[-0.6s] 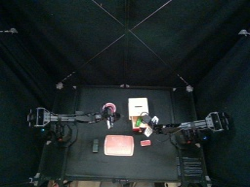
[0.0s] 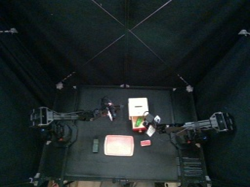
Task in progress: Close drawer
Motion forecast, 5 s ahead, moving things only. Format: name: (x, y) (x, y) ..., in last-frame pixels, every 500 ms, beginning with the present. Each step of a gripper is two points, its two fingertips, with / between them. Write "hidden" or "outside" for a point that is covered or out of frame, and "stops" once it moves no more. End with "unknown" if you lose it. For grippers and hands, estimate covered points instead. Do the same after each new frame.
wooden drawer with red front: (139, 123) (139, 123) (139, 123) (139, 123) (139, 122) (139, 121) (138, 117) (138, 114) (138, 113) stops
robot's left gripper: (122, 106)/(123, 108) (131, 97)/(134, 101) (138, 93)/(141, 96) (138, 95)/(140, 97) stops
robot's right gripper: (142, 126)/(144, 122) (144, 129)/(145, 127) (145, 130)/(146, 129) (144, 133)/(144, 131) (143, 132)/(144, 130) (143, 127)/(143, 126) (141, 123)/(142, 122) (140, 121)/(141, 119) (140, 119)/(141, 117) (138, 118)/(139, 116) (138, 117)/(139, 115)

